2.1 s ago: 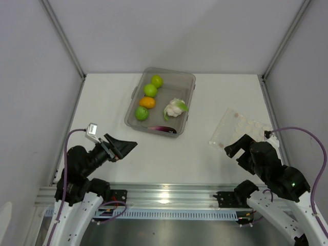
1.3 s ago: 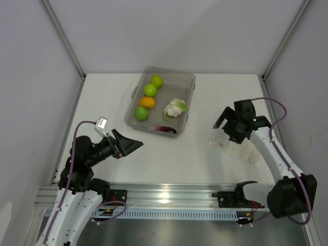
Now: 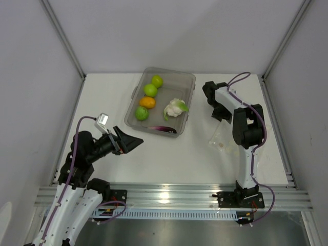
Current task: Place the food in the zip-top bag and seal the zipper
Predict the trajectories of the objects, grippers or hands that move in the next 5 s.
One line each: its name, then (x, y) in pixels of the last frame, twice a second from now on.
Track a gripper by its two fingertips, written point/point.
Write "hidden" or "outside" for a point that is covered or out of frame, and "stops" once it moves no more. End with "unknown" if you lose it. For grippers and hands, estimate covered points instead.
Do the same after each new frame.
clear dotted zip-top bag: (242, 136) (242, 136) (242, 137) (247, 140) (235, 140) (217, 138) (207, 142) (199, 147) (199, 147) (199, 146) (204, 145)
robot's left gripper: (134, 141)/(142, 139) (134, 141)/(143, 140) (135, 142)/(144, 141) (136, 144)/(145, 142) (139, 143)/(146, 144) (152, 146)/(160, 148) (169, 148)/(179, 151) (179, 148)/(189, 150) (179, 151)/(179, 151) (176, 148)/(176, 148) (186, 146)/(187, 147)
robot's right gripper: (223, 121)/(231, 123) (222, 122)/(231, 123) (222, 124)/(230, 126) (227, 128)/(230, 128) (225, 128)/(225, 128) (204, 128)/(204, 128) (194, 135)/(194, 135) (191, 142)/(191, 142) (200, 137)/(200, 137) (215, 135)/(215, 135) (211, 138)/(211, 138)

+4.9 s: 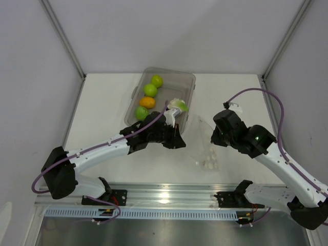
clear dotted zip-top bag: (202, 144) (207, 147) (206, 144) (208, 141) (212, 136) (212, 134) (210, 133) (210, 132) (210, 131) stops
robot's left gripper: (185, 145)/(185, 145) (180, 142)/(189, 147) (163, 115)/(178, 120) (168, 100)/(182, 105) (168, 87)/(181, 93) (162, 90)/(174, 100) (166, 94)/(175, 106) (169, 98)/(177, 110) (172, 98)/(180, 108) (172, 102)/(182, 111) (173, 103)/(183, 112)
robot's right gripper: (213, 137)/(213, 137) (207, 139)/(207, 139) (206, 136)/(206, 136) (209, 131)/(209, 131) (214, 126)/(214, 126) (213, 125)/(213, 125) (212, 123)/(212, 123) stops

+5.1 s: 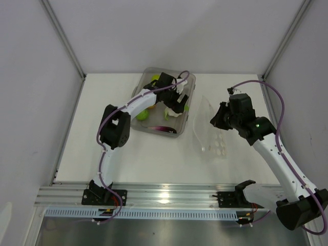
clear dotted zip-top bag: (209, 130) (209, 130) (209, 132) (209, 134) (207, 134) (198, 131) (198, 132) (200, 133) stops
white cauliflower with green leaves: (175, 108) (174, 109) (169, 105) (171, 105) (182, 120) (186, 123) (187, 124) (186, 126) (183, 132) (184, 136) (186, 132)
robot's left gripper: (173, 103)/(183, 112) (176, 107)/(179, 109) (168, 98)/(172, 100) (164, 103)/(168, 105) (174, 114)/(176, 114) (178, 116)/(180, 115) (179, 117)/(181, 116) (176, 123)/(178, 121) (172, 125)/(174, 124) (176, 121)/(176, 121) (166, 131)/(166, 131)
robot's right gripper: (212, 121)/(212, 121) (212, 121)/(212, 121) (210, 122)/(210, 122) (208, 124)/(208, 124) (202, 123)/(202, 123) (198, 121)/(198, 121) (197, 124)/(197, 124) (200, 124)/(200, 124) (196, 121)/(196, 121) (186, 120)/(186, 120) (191, 117)/(191, 117)

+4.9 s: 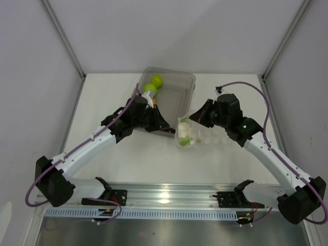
clear dotted zip-top bag: (201, 133) (202, 134) (203, 138) (214, 141) (214, 142) (214, 142) (215, 139) (213, 141) (194, 133) (196, 129) (202, 132)
white cauliflower with green leaves: (187, 132) (186, 131) (188, 130) (197, 138) (196, 137) (196, 137) (197, 136) (195, 136) (189, 140) (196, 140) (204, 143)
robot's left gripper: (167, 126)/(169, 126) (177, 140)/(177, 140) (198, 133)/(198, 133) (176, 138)/(178, 138) (175, 149)/(181, 149) (181, 147)/(187, 146) (186, 146)/(191, 144) (189, 144)/(189, 144) (183, 125)/(183, 125) (189, 123)/(189, 123) (187, 124)/(192, 125)
robot's right gripper: (190, 117)/(190, 117) (191, 117)/(191, 117) (198, 116)/(198, 116) (200, 120)/(200, 120) (201, 121)/(201, 121) (202, 121)/(202, 121) (202, 121)/(202, 121) (202, 121)/(202, 121) (204, 126)/(204, 126) (210, 120)/(210, 120) (213, 123)/(213, 123)

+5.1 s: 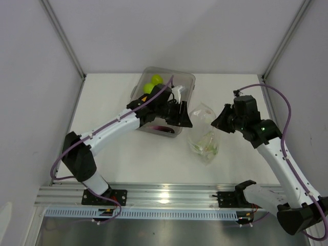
purple eggplant: (161, 129) (161, 129) (161, 129) (161, 129) (161, 129) (160, 130) (159, 131) (158, 131) (157, 128) (161, 107) (172, 101)
robot's left gripper: (186, 125)/(192, 126) (167, 111)/(182, 113) (152, 102)/(167, 94) (150, 101)/(161, 86) (151, 122)/(159, 109) (154, 131)/(161, 119) (156, 134)/(161, 123) (158, 136)/(161, 129) (156, 131)/(160, 126) (155, 108)/(162, 104) (171, 104)/(178, 106)

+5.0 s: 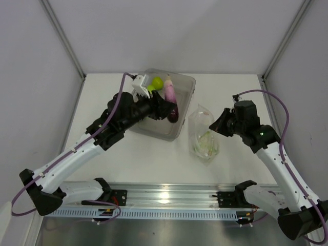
clear dotted zip-top bag: (203, 133) (204, 133) (204, 133) (199, 136) (195, 137) (194, 137) (193, 137) (194, 137) (196, 136) stops
white cauliflower with green leaves: (206, 144) (206, 144) (207, 146) (203, 147) (201, 147) (200, 148) (201, 147) (203, 145) stops
purple eggplant: (171, 100) (189, 121) (195, 139) (195, 138) (190, 130) (189, 130) (192, 136) stops
robot's left gripper: (169, 102)/(175, 104) (187, 122)/(192, 123) (192, 140)/(198, 139) (194, 142)/(200, 139) (188, 132)/(194, 129) (186, 130)/(192, 127) (177, 125)/(192, 124) (168, 109)/(181, 111) (146, 91)/(163, 88) (138, 98)/(155, 93) (133, 105)/(150, 101)
robot's right gripper: (210, 127)/(210, 127) (210, 125)/(210, 125) (210, 126)/(210, 126) (205, 124)/(205, 124) (206, 126)/(206, 126) (205, 127)/(205, 127) stops

